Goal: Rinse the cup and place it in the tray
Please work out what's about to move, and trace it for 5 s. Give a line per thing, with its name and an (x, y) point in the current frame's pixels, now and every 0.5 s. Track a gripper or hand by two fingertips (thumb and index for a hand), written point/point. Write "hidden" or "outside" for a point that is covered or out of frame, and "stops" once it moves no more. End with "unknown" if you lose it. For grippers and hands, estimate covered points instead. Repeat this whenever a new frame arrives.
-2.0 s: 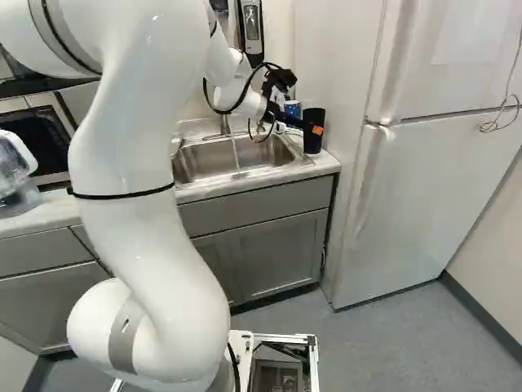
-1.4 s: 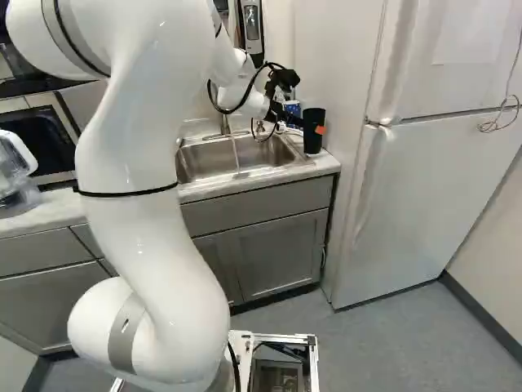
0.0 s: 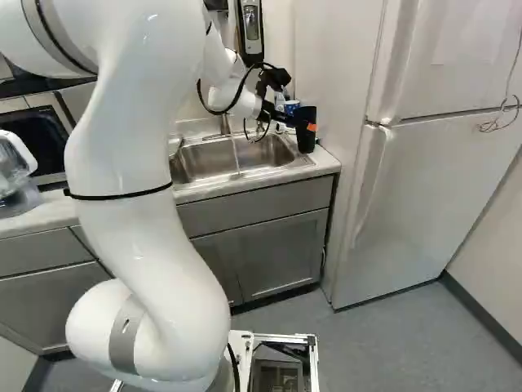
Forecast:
black cup: (306, 129) (301, 123) (294, 117) (282, 121) (274, 122) (266, 123) (261, 123) (259, 122) (258, 116) (256, 115) (253, 116)
robot gripper: (316, 128)/(305, 122) (312, 123)/(300, 116) (304, 118)/(293, 110) (294, 122)/(281, 114) (286, 122)/(272, 115) (278, 122)/(263, 116) (274, 121)/(258, 115) (271, 120)/(256, 115) (271, 115)/(254, 109) (269, 114)/(251, 108) (266, 114)/(249, 109)

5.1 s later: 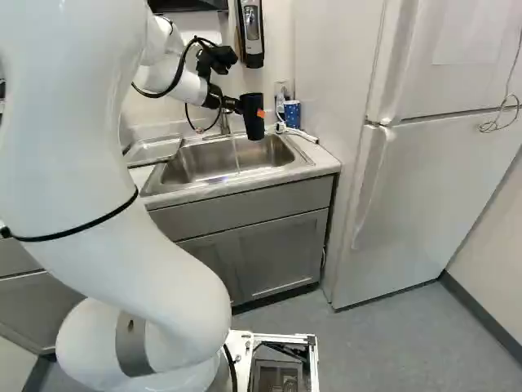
black cup: (253, 116) (249, 117) (248, 118) (243, 119) (239, 121) (234, 122) (229, 122) (224, 122) (218, 122) (208, 122) (204, 122)
robot gripper: (265, 114)/(248, 109) (262, 115)/(244, 110) (260, 115)/(242, 111) (256, 117)/(237, 113) (251, 118)/(232, 114) (247, 118)/(228, 115) (242, 118)/(222, 116) (236, 117)/(216, 116) (229, 117)/(209, 117) (219, 117)/(198, 119) (214, 115)/(194, 118)

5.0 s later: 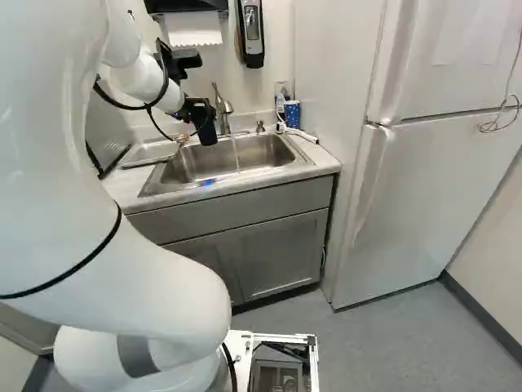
black cup: (204, 122) (202, 119) (199, 118) (196, 115) (193, 113) (192, 111) (192, 109) (189, 108) (187, 108) (190, 111) (198, 120)
robot gripper: (214, 115)/(194, 118) (213, 113)/(192, 117) (210, 111)/(188, 114) (208, 110)/(186, 111) (206, 110)/(184, 108) (205, 111)/(183, 105) (204, 111)/(183, 103) (202, 108)/(180, 103) (199, 105)/(177, 105) (201, 107)/(179, 109) (209, 115)/(188, 117)

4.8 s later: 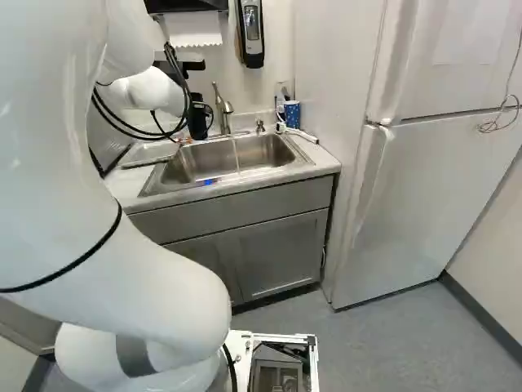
black cup: (195, 116) (203, 125) (209, 130) (216, 136) (222, 141) (229, 140) stops
robot gripper: (206, 112)/(185, 114) (214, 121)/(193, 122) (220, 126)/(200, 127) (226, 132)/(206, 133) (232, 137)/(213, 138) (238, 136)/(220, 136) stops

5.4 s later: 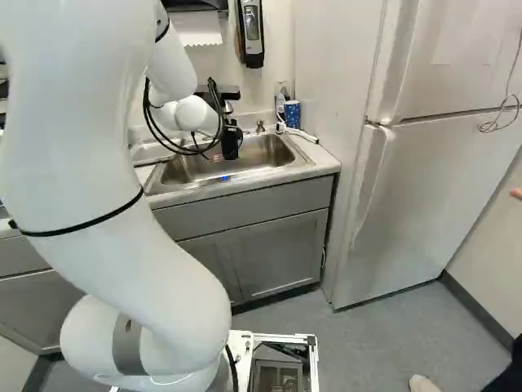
black cup: (229, 140) (229, 140) (229, 140) (229, 140) (229, 140) (229, 140) (229, 140) (226, 140) (219, 140) (206, 140) (195, 135)
robot gripper: (239, 136)/(220, 136) (239, 136)/(220, 136) (239, 136)/(220, 136) (239, 136)/(220, 136) (239, 136)/(220, 136) (239, 136)/(220, 136) (239, 136)/(220, 136) (235, 136)/(217, 137) (229, 136)/(210, 137) (216, 136)/(197, 137) (205, 130)/(184, 131)
hand on the left: (511, 193)/(520, 197) (515, 164)/(520, 167) (504, 157)/(518, 157) (492, 163)/(513, 169) (477, 179)/(508, 199) (484, 204)/(512, 220) (506, 230)/(518, 238) (513, 250)/(520, 258) (510, 269)/(520, 278) (520, 265)/(520, 271) outside
hand on the right: outside outside outside (520, 139)/(505, 147) (515, 141)/(491, 156) (518, 165)/(501, 178) outside outside outside outside outside

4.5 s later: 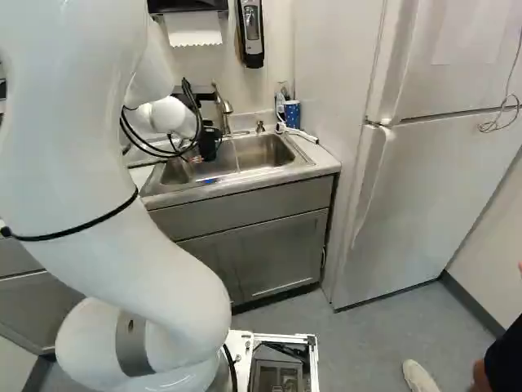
black cup: (206, 140) (195, 135) (190, 127) (186, 120) (184, 117) (183, 115) (181, 115) (181, 114) stops
robot gripper: (216, 136)/(197, 137) (205, 130)/(184, 131) (201, 122)/(180, 124) (197, 114)/(175, 117) (195, 111)/(174, 114) (194, 112)/(173, 111) (193, 115)/(173, 107) (192, 117)/(174, 104) (189, 119)/(176, 101) (185, 120)/(178, 100) (183, 121)/(179, 100)
hand on the left: (520, 265)/(520, 271) outside outside outside (517, 269)/(518, 283) (518, 267)/(519, 280) outside outside outside outside outside

